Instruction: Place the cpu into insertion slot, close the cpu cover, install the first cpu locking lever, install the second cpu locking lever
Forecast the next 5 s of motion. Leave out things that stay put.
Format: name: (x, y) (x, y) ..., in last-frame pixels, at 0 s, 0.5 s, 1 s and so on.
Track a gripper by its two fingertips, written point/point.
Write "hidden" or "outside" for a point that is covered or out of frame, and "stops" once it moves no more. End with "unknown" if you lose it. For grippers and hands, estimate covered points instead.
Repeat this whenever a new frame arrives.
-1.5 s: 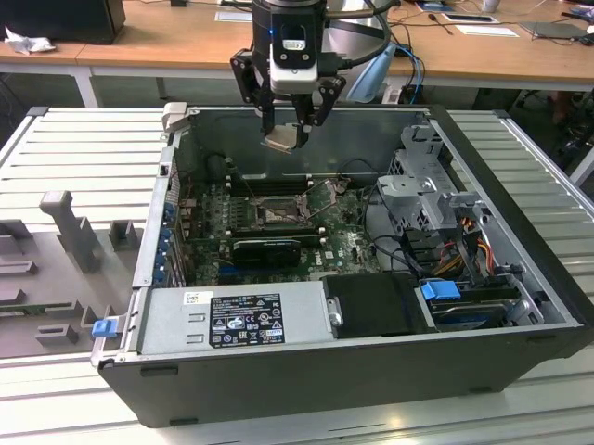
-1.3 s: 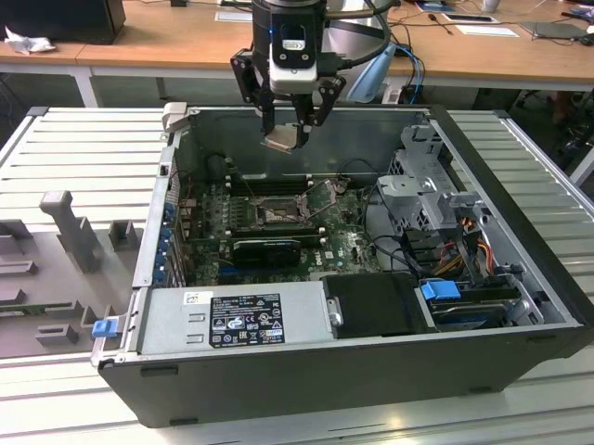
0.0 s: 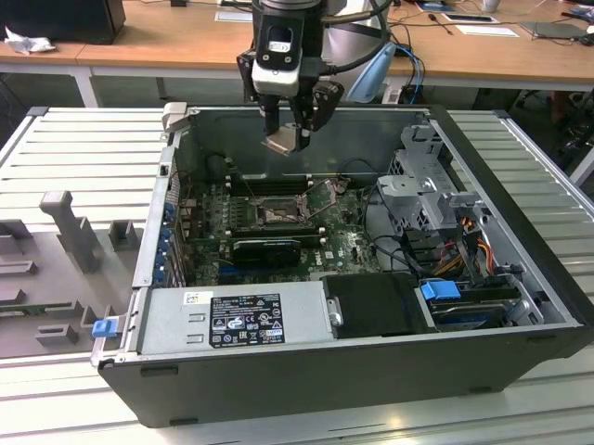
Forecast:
silver CPU chip: (285, 140) (287, 143) (288, 147) (288, 154) (289, 160) (289, 166) (289, 173) (289, 179) (288, 184) (285, 189) (283, 195)
gripper: (300, 149)/(275, 136) (300, 153)/(277, 138) (299, 156)/(280, 140) (298, 161)/(282, 143) (297, 170)/(284, 152) (295, 178)/(286, 159) (294, 185)/(288, 166) (291, 193)/(289, 174) (291, 195)/(288, 176) (288, 200)/(286, 181) (285, 206)/(283, 188)

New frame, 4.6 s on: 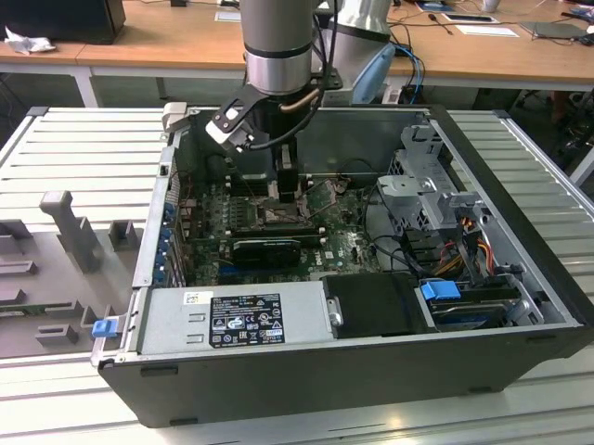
silver CPU chip: (285, 190) (283, 195) (281, 199) (281, 202) (280, 204) (280, 205) stops
gripper: (287, 202)/(285, 183) (285, 208)/(282, 189) (283, 211)/(281, 192) (281, 213)/(279, 195) (281, 217)/(279, 199) (280, 219)/(278, 201) stops

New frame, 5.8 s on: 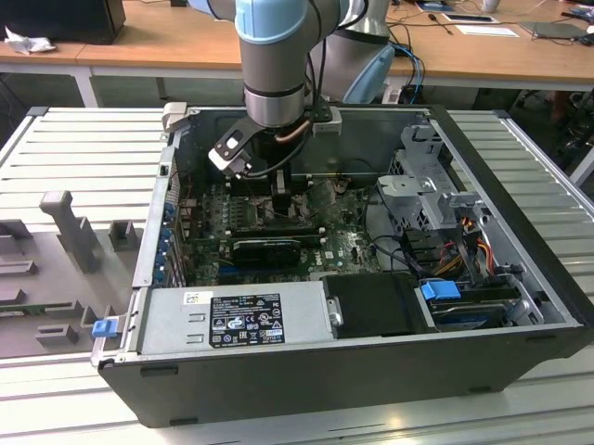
gripper: (282, 220)/(280, 201) (281, 211)/(281, 209) (281, 208)/(281, 208) (281, 205)/(281, 204) (286, 205)/(286, 205) (287, 204)/(287, 203) (288, 196)/(288, 196) (300, 188)/(300, 187) (316, 188)/(316, 187) (324, 188)/(324, 188) (330, 189)/(330, 189)

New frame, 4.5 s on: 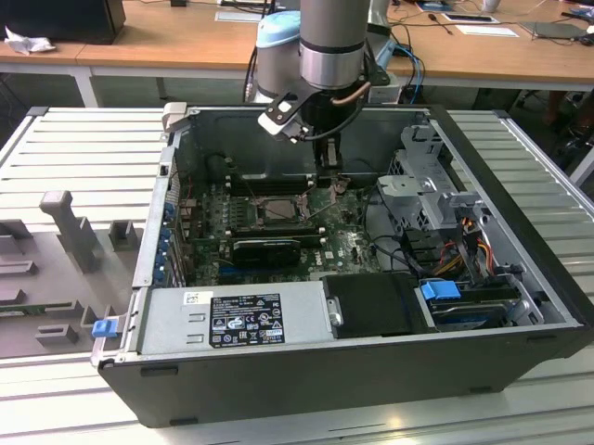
metal CPU socket cover: (318, 197) (318, 197) (318, 197) (318, 197) (318, 197) (318, 197) (317, 196) (314, 194) (309, 193) (301, 197) (290, 205)
gripper: (324, 188)/(324, 188) (330, 189)/(330, 189) (333, 189)/(333, 189) (340, 189)/(340, 188) (346, 190)/(346, 190) (344, 192)/(344, 191) (341, 192)/(341, 192) (336, 192)/(336, 192) (330, 192)/(330, 192) (311, 193)/(311, 192) (299, 195)/(299, 195)

